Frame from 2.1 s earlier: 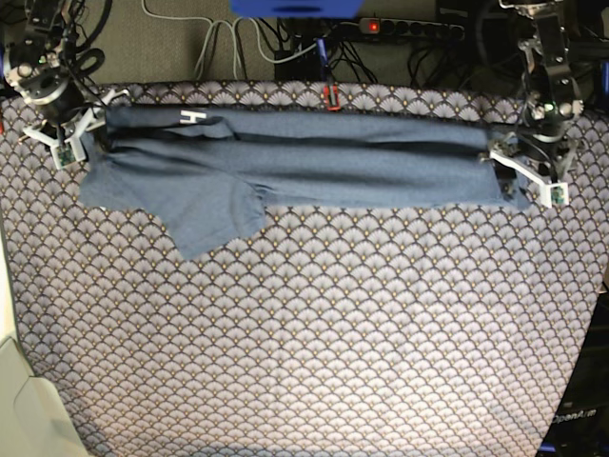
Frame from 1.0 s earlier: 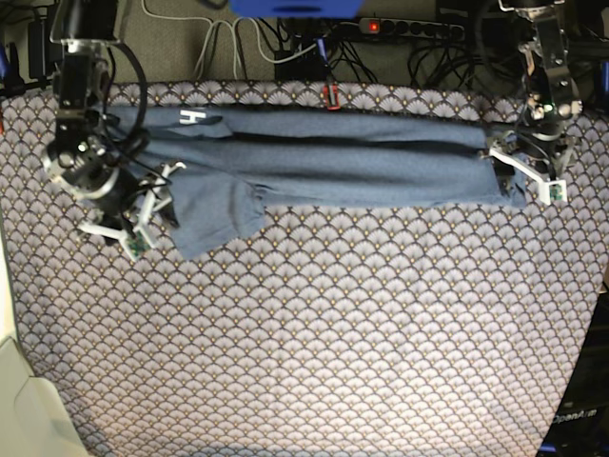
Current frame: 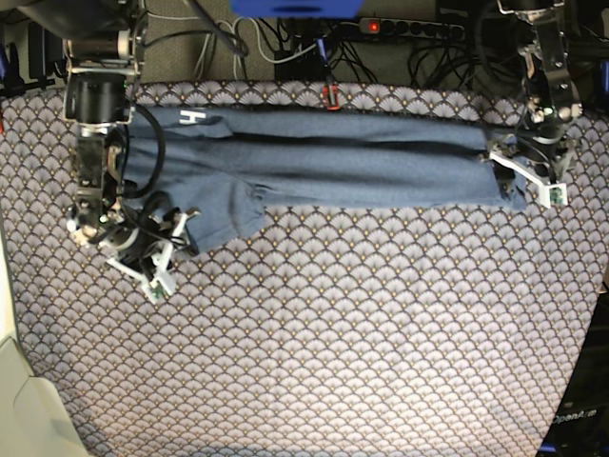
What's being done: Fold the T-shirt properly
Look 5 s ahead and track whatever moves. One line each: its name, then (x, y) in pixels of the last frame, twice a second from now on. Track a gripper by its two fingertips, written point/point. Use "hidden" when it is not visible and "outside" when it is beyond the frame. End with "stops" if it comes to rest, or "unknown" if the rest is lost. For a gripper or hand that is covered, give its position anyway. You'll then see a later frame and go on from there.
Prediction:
blue T-shirt: (287, 167) (287, 167) (288, 166) (291, 163) (295, 160) (295, 159) (295, 159) (280, 158) (251, 157) (244, 157) (244, 157)
robot's left gripper: (534, 184)/(501, 189) (535, 187)/(502, 192) (535, 186)/(501, 191) (534, 184)/(501, 189) (534, 184)/(501, 189) (533, 185)/(500, 190) (522, 182)/(501, 186) (507, 178)/(502, 178) (384, 204)/(378, 204) (303, 194)/(297, 193) (276, 174)/(259, 168)
robot's right gripper: (195, 251)/(174, 263) (206, 244)/(184, 256) (199, 249)/(197, 250) (185, 226)/(183, 228) (144, 199)/(142, 201) (150, 175)/(148, 176) stops

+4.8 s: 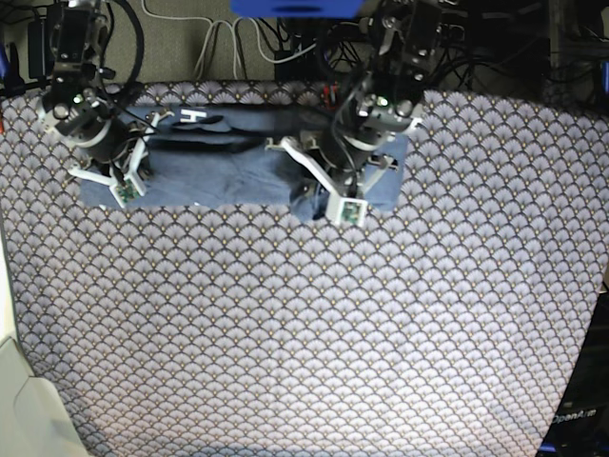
robot's left gripper: (302, 189)/(294, 188) (262, 191)/(244, 184) (365, 176)/(331, 167) (409, 188)/(352, 186) (447, 197)/(391, 198) (447, 197)/(391, 199) (447, 197)/(391, 199) (447, 197)/(391, 198) (451, 197)/(395, 198) (451, 197)/(395, 197) (499, 194)/(446, 202)
robot's right gripper: (150, 173)/(147, 175) (149, 173)/(147, 174) (151, 172)/(143, 177) (115, 182)/(89, 193) (92, 176)/(66, 182) (113, 158)/(88, 164) (116, 159)/(92, 164) (116, 159)/(91, 163) (124, 158)/(100, 161) (113, 161)/(109, 161) (125, 173)/(121, 174)

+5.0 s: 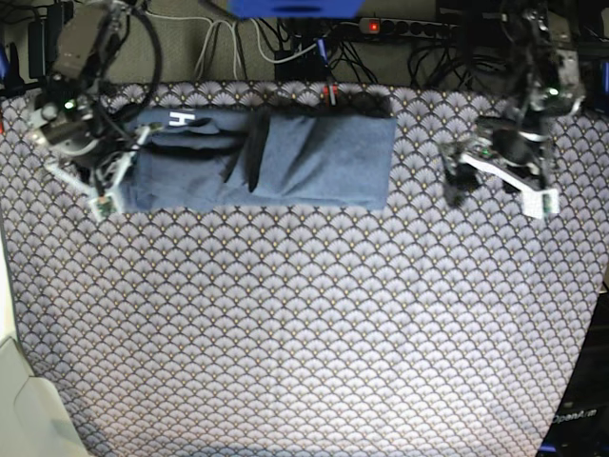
blue T-shirt: (244, 159) (251, 159) (272, 160) (294, 164) (305, 164) stops
robot's left gripper: (499, 194)/(446, 202) (570, 180)/(523, 200) (571, 175)/(525, 195) (575, 179)/(528, 199) (573, 174)/(527, 194) (572, 169)/(526, 189) (571, 167)/(525, 186) (571, 166)/(525, 186) (568, 156)/(524, 176) (567, 160)/(523, 181) (569, 166)/(524, 187)
robot's right gripper: (125, 173)/(121, 174) (173, 173)/(170, 175) (241, 164)/(238, 167) (293, 169)/(290, 172) (330, 163)/(327, 167) (349, 162)/(346, 166) (367, 154)/(358, 169) (405, 164)/(397, 182) (322, 301)/(308, 316) (213, 199)/(200, 209) (275, 144)/(262, 156)

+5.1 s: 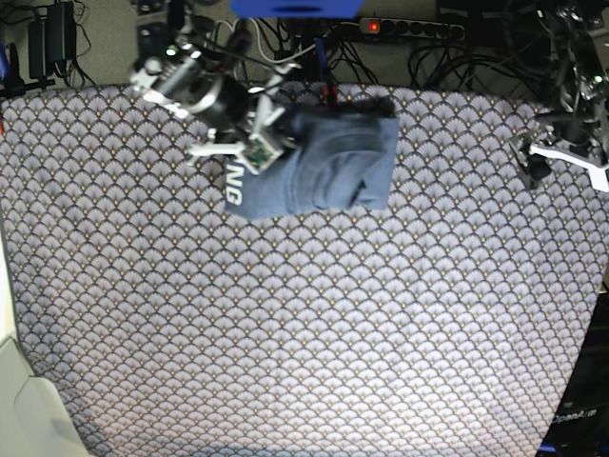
robot's right gripper: (297, 142)/(284, 154) (339, 149)/(328, 162) (338, 156)/(319, 178) (356, 187)/(337, 215) (350, 183)/(333, 210) (336, 177)/(327, 191) (366, 189)/(365, 192) (379, 202)/(378, 205) (385, 176)/(373, 201) (357, 185)/(336, 222) (324, 174)/(316, 188)

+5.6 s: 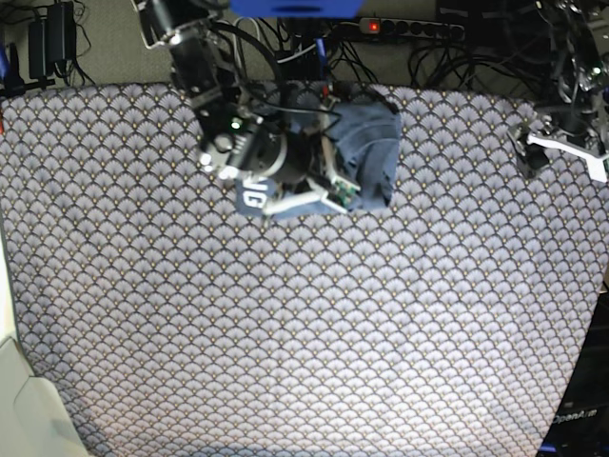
blue T-shirt: (315, 160) (315, 161) (315, 161) (315, 161) (315, 160) (316, 159) (315, 160) (315, 160) (315, 161) (313, 172) (301, 192)
robot's left gripper: (567, 154)/(522, 175) (567, 155)/(522, 176) (567, 153)/(522, 174) (567, 155)/(522, 176) (567, 164)/(523, 185) (561, 150)/(517, 172) (481, 147)/(459, 148) (415, 120)/(415, 120) (376, 110)/(376, 110) (388, 147)/(387, 147) (359, 219)/(359, 219)
robot's right gripper: (341, 174)/(339, 178) (360, 189)/(358, 193) (375, 184)/(373, 188) (328, 227)/(325, 231) (276, 171)/(273, 175) (266, 180)/(263, 183) (206, 186)/(202, 189) (181, 184)/(177, 187) (181, 183)/(178, 186) (182, 178)/(179, 180) (206, 188)/(202, 191)

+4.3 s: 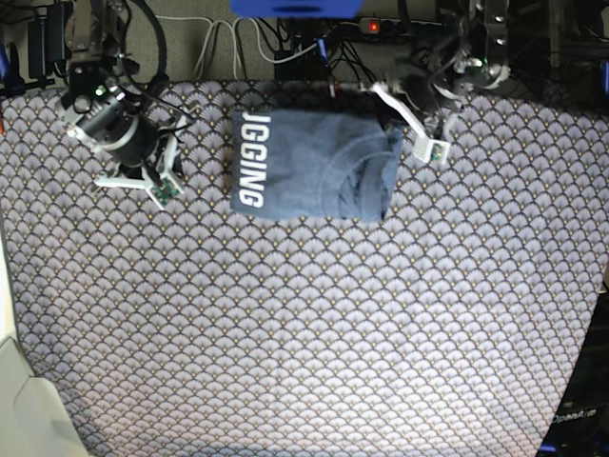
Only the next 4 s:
blue T-shirt: (314, 165) (308, 184) (293, 200) stops
robot's left gripper: (374, 126)/(374, 126) (377, 195)/(377, 195) (340, 241)/(339, 241) (333, 251)/(333, 251) (446, 180)/(446, 180) (473, 69)/(473, 69) outside outside outside
robot's right gripper: (181, 177)/(178, 180) (193, 179)/(190, 182) (243, 157)/(240, 160) (229, 160)/(226, 163) (157, 143)/(153, 146) (123, 55)/(119, 56) outside (219, 1)/(216, 1) (207, 17)/(204, 18)

